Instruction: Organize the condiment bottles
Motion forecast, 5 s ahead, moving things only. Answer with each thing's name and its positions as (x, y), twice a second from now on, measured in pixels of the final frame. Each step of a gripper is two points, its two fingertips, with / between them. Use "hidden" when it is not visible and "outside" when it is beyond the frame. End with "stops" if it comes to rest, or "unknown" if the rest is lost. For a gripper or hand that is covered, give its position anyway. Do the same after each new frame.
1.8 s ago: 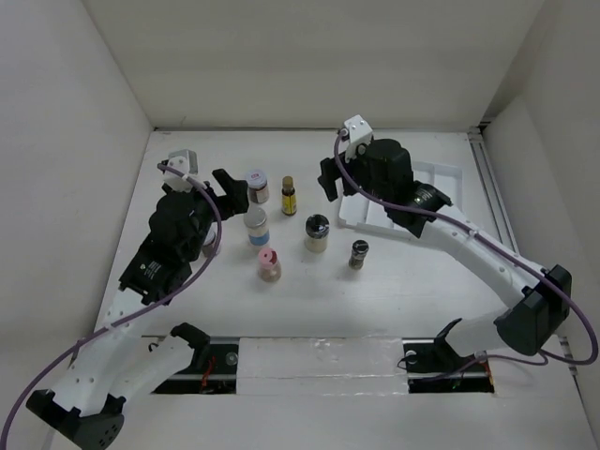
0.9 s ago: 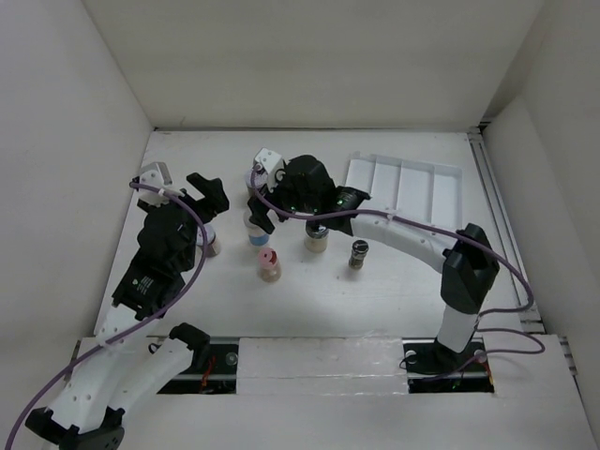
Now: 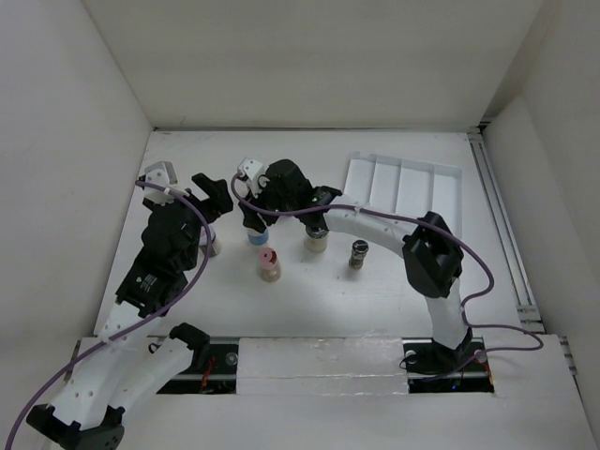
tall blue-label jar: (257, 227) (286, 153) (345, 145) (366, 153) stops
yellow-label brown bottle: hidden (289, 196) (289, 196) (289, 196) (289, 196) (289, 196) (289, 196) (296, 192) (355, 168) (394, 164) (392, 160)
robot's left gripper: (190, 192)/(222, 180) (185, 193)/(216, 181) (185, 193)/(216, 181) (187, 192)/(218, 181) (188, 192)/(218, 181) (191, 192)/(223, 181) (194, 192)/(225, 182) (197, 191)/(228, 182) (198, 191)/(229, 182) stops
robot's right gripper: (244, 224)/(255, 208) (265, 163)/(280, 149) (351, 117)/(369, 113) (360, 137)/(379, 135) (357, 139)/(382, 135) (322, 159)/(343, 149) (278, 190)/(296, 176) (282, 186)/(289, 181) (369, 126)/(380, 123) (391, 150)/(401, 150) (389, 145)/(399, 145)

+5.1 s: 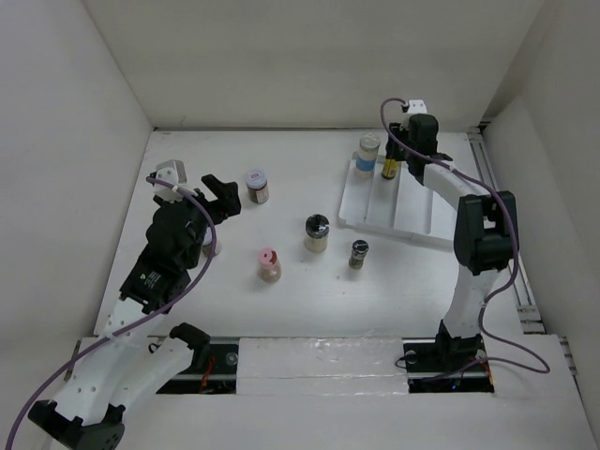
small black-capped shaker: (358, 254) (358, 254) (358, 254) (357, 248) (364, 222) (382, 182) (387, 177) (387, 177) (387, 177) (387, 177) hidden
black-lid jar of pale powder: (317, 233) (317, 233) (317, 233) (317, 233) (317, 233) (317, 233) (317, 233) (317, 233) (317, 233) (324, 225) (362, 194)
robot's right gripper: (387, 147)/(399, 146) (372, 143)/(398, 140) (345, 246)/(372, 232) (350, 257)/(363, 250) (355, 217)/(369, 211) (376, 181)/(390, 180) (382, 176)/(395, 176) (376, 173)/(402, 171) (318, 230)/(341, 209) (307, 229)/(322, 215) (361, 181)/(382, 176)

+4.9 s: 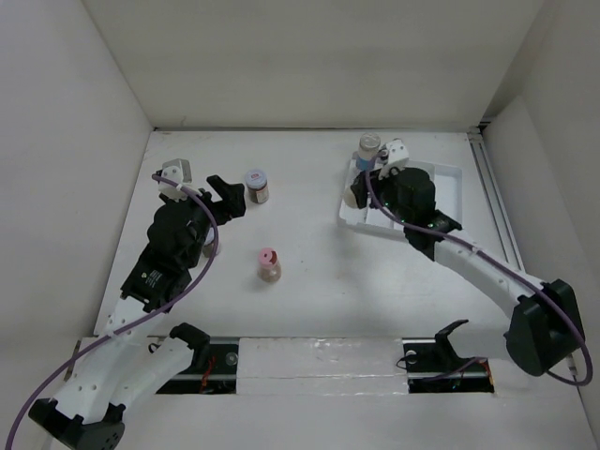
black-lid jar of pale powder: (360, 192) (374, 201) (383, 206) hidden (383, 205) stops
pink-capped shaker: (269, 264) (269, 264) (269, 264) (269, 264) (269, 264) (286, 247) (376, 157) (435, 160) (430, 159) (421, 163) (418, 167)
robot's right gripper: (351, 186)/(372, 179) (374, 191)/(395, 190) (374, 197)/(400, 197) (341, 189)/(372, 180) (265, 273)/(277, 246) (260, 266)/(268, 252) (338, 154)/(356, 147) (444, 149)/(462, 155) (424, 151)/(440, 155) (414, 160)/(431, 164) (401, 128)/(429, 130)

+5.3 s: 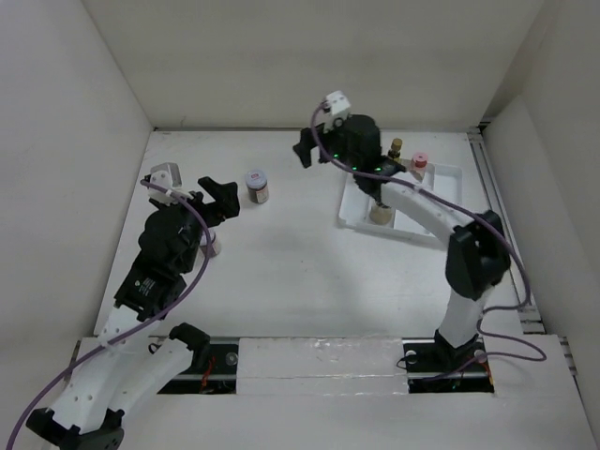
white-lid dark sauce jar: (257, 186) (257, 185) (274, 174) (370, 137) (430, 164) (417, 186) stops
robot's left gripper: (201, 191)/(234, 182) (202, 191)/(235, 183) (204, 191)/(237, 183) (206, 191)/(238, 184) (210, 191)/(242, 184) (209, 191)/(241, 184) (211, 191)/(243, 184) (211, 191)/(243, 184) (208, 191)/(240, 183) (167, 198)/(196, 184) (176, 196)/(205, 184)
robot's right gripper: (297, 146)/(323, 133) (249, 194)/(269, 178) (252, 190)/(267, 180) (381, 114)/(405, 107) (422, 171)/(444, 176) (410, 173)/(430, 178) (406, 173)/(425, 177) (409, 167)/(434, 173) (391, 137)/(397, 137) (222, 237)/(234, 215) (194, 248)/(204, 226)

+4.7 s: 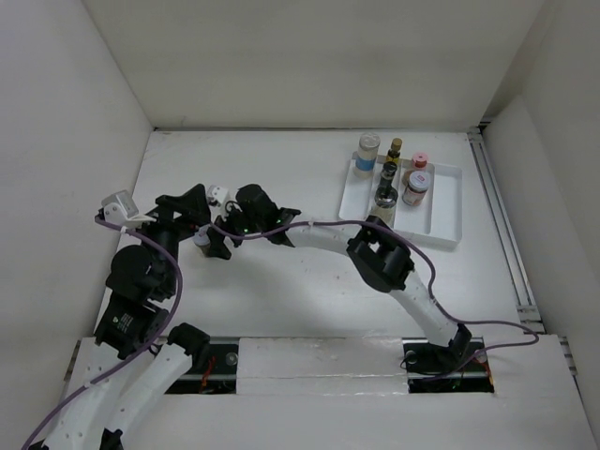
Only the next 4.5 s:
white-lid dark sauce jar: (209, 241) (214, 244) (314, 193) (417, 169) (424, 204) (414, 207) (413, 212) stops
robot's left gripper: (172, 197)/(201, 183) (177, 196)/(206, 184) (181, 195)/(210, 183) (191, 193)/(222, 183) (197, 192)/(228, 184) (202, 192)/(233, 184) (205, 192)/(236, 184) (206, 193)/(241, 184) stops
robot's right gripper: (207, 254)/(217, 231) (192, 245)/(200, 228) (272, 178)/(283, 164) (419, 149)/(440, 150) (419, 185)/(438, 191) (409, 188)/(428, 194) (407, 194)/(427, 200) (406, 179)/(436, 187) (314, 209)/(318, 205) (294, 250)/(298, 246)

